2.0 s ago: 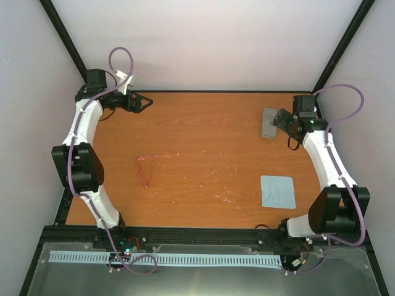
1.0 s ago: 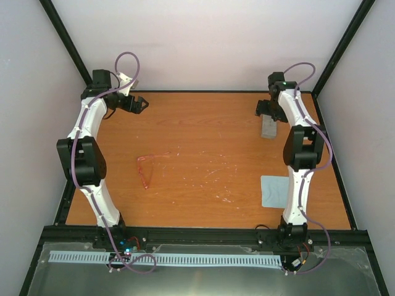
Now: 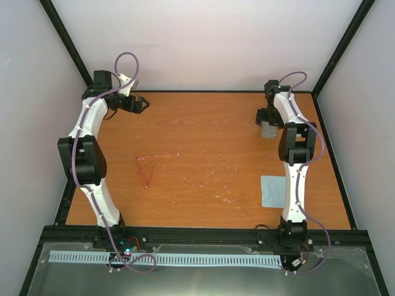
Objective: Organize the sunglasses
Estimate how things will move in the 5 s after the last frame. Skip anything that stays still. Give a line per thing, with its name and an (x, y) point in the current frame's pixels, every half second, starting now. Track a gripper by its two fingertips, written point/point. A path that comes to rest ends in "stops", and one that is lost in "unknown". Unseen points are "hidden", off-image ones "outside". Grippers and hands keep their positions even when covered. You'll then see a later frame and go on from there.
grey glasses case with green lining: (269, 123) (269, 123) (254, 123) (226, 124) (235, 143) (236, 146) (234, 145) stops
robot's left gripper: (134, 100)/(149, 105) (134, 103)/(149, 107) (152, 104)/(161, 108) (193, 104)/(195, 108) (184, 120)/(187, 123) (175, 123)/(182, 129) (189, 119)/(199, 130) (213, 129)/(223, 142) (224, 134)/(235, 148) (224, 140)/(235, 154) (225, 143)/(236, 158)
robot's right gripper: (260, 126)/(278, 129) (262, 127)/(276, 130) (250, 127)/(262, 132) (215, 132)/(223, 134) (228, 140)/(241, 146) (229, 145)/(241, 153) (221, 146)/(238, 157) (276, 134)/(290, 152) (270, 144)/(285, 160) (267, 145)/(282, 161) (266, 147)/(281, 163)

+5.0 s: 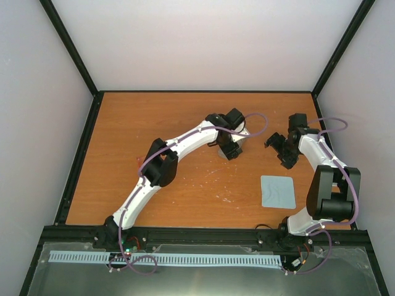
grey glasses case with green lining: (233, 143) hidden hidden (226, 139) (226, 139) (230, 142) (238, 147) stops
robot's left gripper: (225, 143)/(236, 158) (219, 146)/(229, 160) (215, 148)/(220, 157) (206, 140)/(209, 150) (184, 124)/(191, 133) (177, 121)/(184, 129) (174, 121)/(182, 129) (190, 122)/(198, 131) (200, 130)/(208, 140) (199, 133)/(206, 143) (208, 129)/(215, 137)
robot's right gripper: (266, 147)/(281, 163) (266, 148)/(281, 164) (259, 138)/(271, 153) (239, 129)/(247, 145) (227, 117)/(238, 128) (218, 128)/(221, 131) (224, 142)/(228, 144) (248, 138)/(248, 138) (240, 143)/(252, 151) (246, 155)/(246, 155) (260, 142)/(260, 142)

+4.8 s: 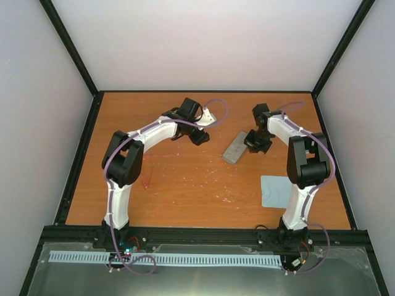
grey glasses case with green lining: (238, 147) (238, 147) (234, 150) (225, 155) (224, 155) (224, 158) (229, 167) (232, 171) stops
robot's left gripper: (201, 131)/(209, 140) (208, 134)/(214, 142) (207, 136)/(214, 144) (199, 143)/(205, 150) (203, 150)/(204, 153) (204, 170)/(205, 172) (209, 168)/(210, 170) (209, 134)/(215, 142) (175, 117)/(183, 124) (174, 125)/(181, 132) (174, 127)/(182, 133)
robot's right gripper: (251, 152)/(251, 152) (262, 136)/(262, 136) (251, 140)/(251, 140) (245, 146)/(246, 146) (231, 121)/(231, 121) (227, 137)/(227, 137) (233, 161)/(233, 161) (226, 154)/(240, 149) (228, 178)/(239, 164) (223, 176)/(234, 163) (223, 176)/(233, 163)

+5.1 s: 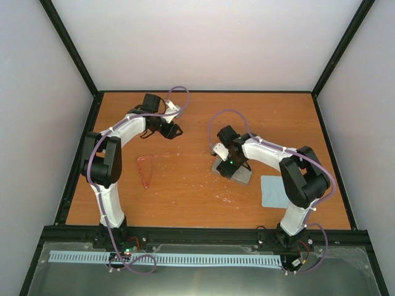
grey glasses case with green lining: (232, 171) (229, 170) (214, 155) (203, 141) (205, 138) (206, 134) (207, 134) (207, 147) (201, 156) (199, 159) (199, 160)
robot's left gripper: (174, 127)/(182, 133) (176, 126)/(183, 132) (188, 114)/(190, 117) (197, 124)/(198, 125) (198, 127)/(198, 127) (199, 129)/(199, 129) (190, 133)/(193, 138) (178, 126)/(182, 136) (185, 125)/(186, 139) (193, 136)/(190, 149) (198, 141)/(196, 148)
robot's right gripper: (223, 175)/(233, 164) (222, 172)/(231, 163) (207, 145)/(217, 142) (197, 133)/(205, 134) (200, 126)/(207, 129) (204, 128)/(212, 131) (206, 123)/(213, 124) (207, 140)/(213, 142) (201, 147)/(205, 149) (200, 148)/(205, 151) (196, 152)/(201, 155)

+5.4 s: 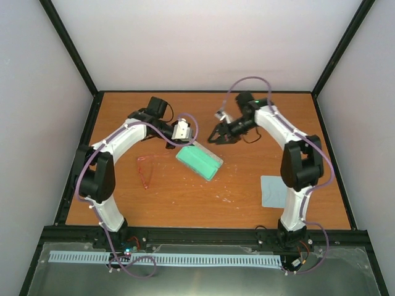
grey glasses case with green lining: (199, 160) (207, 147) (213, 139) stops
light blue cleaning cloth: (278, 192) (278, 192) (278, 192) (278, 192) (278, 192) (278, 192) (278, 192) (278, 192) (262, 185) (247, 183) (238, 183)
robot's left gripper: (195, 141)/(195, 145) (199, 126)/(200, 129) (202, 126)/(203, 129) (200, 129)/(202, 134) (192, 119)/(201, 136) (193, 95)/(200, 104) (201, 109)/(206, 117) (201, 110)/(206, 117) (200, 112)/(205, 119) (199, 115)/(203, 122) (203, 122)/(206, 129)
robot's right gripper: (209, 141)/(216, 143) (252, 124)/(264, 128) (254, 123)/(266, 128) (254, 125)/(266, 130) (260, 130)/(273, 135) (280, 171)/(289, 176) (270, 184)/(270, 184) (266, 194)/(267, 194) (255, 188)/(255, 188) (230, 183)/(231, 183) (216, 161)/(224, 162)

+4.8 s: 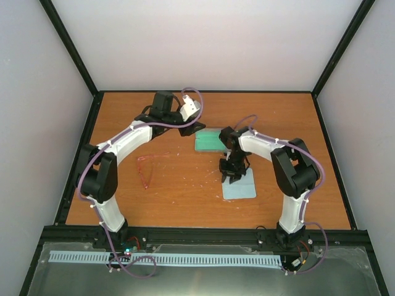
robot's left gripper: (201, 118)/(205, 127) (210, 143)/(212, 149) (215, 152)/(217, 158) (215, 151)/(217, 157) (215, 152)/(217, 157) (214, 154)/(217, 160) (219, 163)/(223, 170) (223, 165)/(225, 171) (222, 168)/(224, 173) (224, 172)/(224, 172) (223, 167)/(223, 167)
robot's right gripper: (222, 181)/(229, 183) (247, 158)/(250, 158) (251, 166)/(258, 167) (251, 169)/(258, 169) (247, 170)/(254, 170) (250, 171)/(250, 171) (250, 171)/(250, 171) (250, 171)/(250, 171) (250, 171)/(250, 171) (250, 171)/(250, 171) (249, 166)/(250, 166)

